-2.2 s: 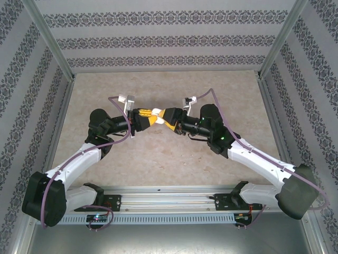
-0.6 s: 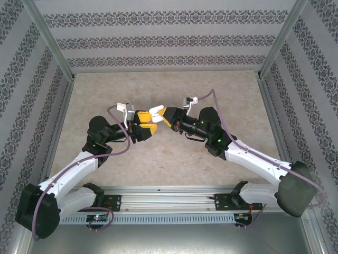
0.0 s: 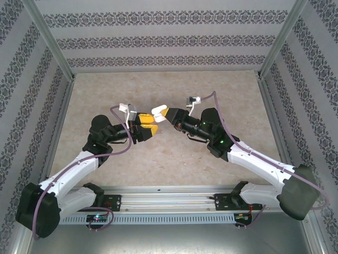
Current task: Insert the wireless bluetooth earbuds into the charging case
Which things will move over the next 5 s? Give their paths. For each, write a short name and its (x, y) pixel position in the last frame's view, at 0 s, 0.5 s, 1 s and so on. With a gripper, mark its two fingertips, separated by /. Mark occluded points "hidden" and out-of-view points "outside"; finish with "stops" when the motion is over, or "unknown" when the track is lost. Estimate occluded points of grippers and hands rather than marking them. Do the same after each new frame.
white charging case: (160, 113) (158, 114) (157, 115) (141, 106) (128, 93) (123, 87) (123, 87) (126, 91) (136, 99) (140, 107) (142, 114)
white earbud: hidden hidden hidden (132, 136) hidden hidden hidden hidden hidden hidden (175, 150)
robot's left gripper: (155, 119)/(157, 126) (158, 117)/(159, 122) (157, 120)/(158, 121) (140, 110)/(141, 111) (126, 97)/(127, 97) (123, 90)/(123, 90) (123, 91)/(124, 91) (125, 92)/(126, 93) (136, 102)/(136, 103) (143, 109)/(144, 110) (141, 118)/(141, 119)
robot's right gripper: (163, 112)/(164, 114) (161, 113)/(163, 115) (160, 114)/(162, 117) (166, 119)/(173, 122) (130, 136)/(138, 134) (126, 136)/(135, 132) (131, 139)/(136, 136) (147, 145)/(150, 144) (171, 153)/(175, 152) (176, 149)/(183, 152) (176, 143)/(184, 142)

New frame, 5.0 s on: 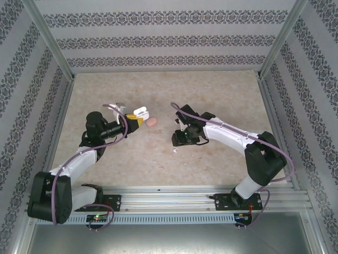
white charging case: (142, 114) (141, 120) (141, 125) (141, 128) (141, 128) (141, 128) (140, 128) (141, 128) (144, 130) (152, 132) (160, 131)
robot's left gripper: (141, 118)/(142, 118) (139, 129)/(140, 130) (139, 130)/(140, 131) (140, 132)/(141, 133) (140, 133)/(141, 133) (140, 132)/(141, 133) (140, 132)/(141, 133) (140, 132)/(141, 133) (141, 134)/(142, 135) (150, 136)/(151, 138) (159, 135)/(160, 137)
robot's right gripper: (176, 143)/(184, 142) (169, 145)/(176, 143) (171, 149)/(177, 147) (173, 150)/(178, 148) (174, 151)/(177, 149) (171, 151)/(176, 149) (170, 150)/(175, 147) (172, 149)/(175, 147) (177, 146)/(179, 146) (175, 131)/(177, 131) (156, 132)/(157, 131)

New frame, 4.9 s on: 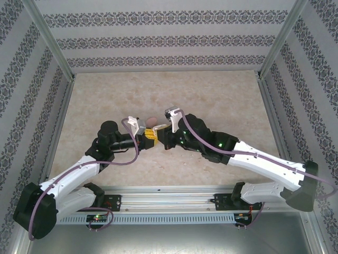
robot's right gripper: (157, 131)/(158, 131) (155, 131)/(156, 131) (154, 132)/(155, 132) (155, 133)/(156, 133) (155, 135)/(157, 134) (157, 136)/(161, 134) (161, 135)/(166, 134) (154, 137)/(155, 136) (153, 134)/(155, 134) (152, 137)/(154, 137) (157, 135)/(159, 134)

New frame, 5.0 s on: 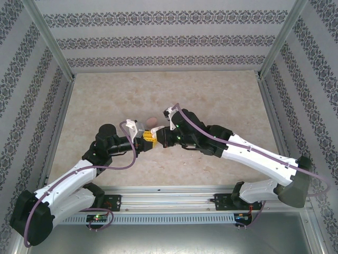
white earbud: hidden hidden (177, 122) (177, 122) (177, 122) (172, 129) hidden (171, 130) (171, 130) hidden hidden
robot's right gripper: (157, 135)/(159, 134) (157, 136)/(158, 136) (185, 121)/(189, 121) (181, 116)/(184, 116) (176, 119)/(177, 119) (181, 135)/(183, 135) (172, 131)/(179, 133) (169, 127)/(176, 128) (171, 129)/(177, 130) (172, 130)/(175, 130) (170, 124)/(173, 125)

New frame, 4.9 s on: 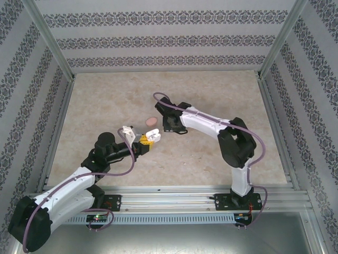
white charging case: (153, 136) (155, 131) (157, 127) (157, 127) (158, 127) (157, 127) (157, 129) stops
white earbud: (151, 138) (152, 134) (154, 130) (154, 129) (155, 129) (154, 129) (154, 131) stops
robot's left gripper: (152, 140)/(153, 141) (154, 136)/(154, 137) (156, 132)/(157, 133) (157, 132)/(157, 133) (158, 130)/(158, 131) (157, 131)/(157, 132) (157, 133)/(158, 134) stops
robot's right gripper: (172, 128)/(174, 128) (169, 116)/(170, 116) (161, 118)/(162, 118) (157, 122)/(159, 121) (164, 122)/(166, 121) (162, 123)/(163, 122) (161, 126)/(163, 125) (160, 130)/(163, 127) (158, 131)/(163, 127) (158, 130)/(164, 126) (161, 128)/(164, 127)

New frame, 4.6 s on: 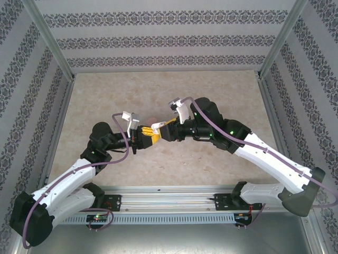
white charging case: (159, 129) (159, 131) (160, 134) (161, 137) (161, 140) (162, 143) (162, 143) (162, 139) stops
white earbud: (156, 131) (156, 133) (156, 135) (157, 139) (157, 142) (158, 144) (158, 144) (158, 141) (159, 139) hidden hidden
white earbud: (161, 125) (162, 127) (164, 129) (165, 133) (165, 139) (165, 143) (165, 144) (166, 140) (166, 138) hidden hidden
robot's left gripper: (159, 134)/(159, 135) (159, 134)/(159, 135) (159, 136)/(159, 138) (159, 141)/(159, 142) (159, 143)/(159, 145) (159, 146)/(159, 148) (159, 146)/(159, 147) (159, 142)/(159, 143) (160, 141)/(160, 142) stops
robot's right gripper: (159, 130)/(165, 126) (162, 128)/(164, 127) (164, 130)/(165, 129) (167, 135)/(168, 134) (168, 141)/(168, 140) (167, 147)/(167, 142) (168, 151)/(168, 142) (176, 133)/(182, 124) (175, 124)/(182, 123) (165, 128)/(171, 128) (169, 135)/(173, 133)

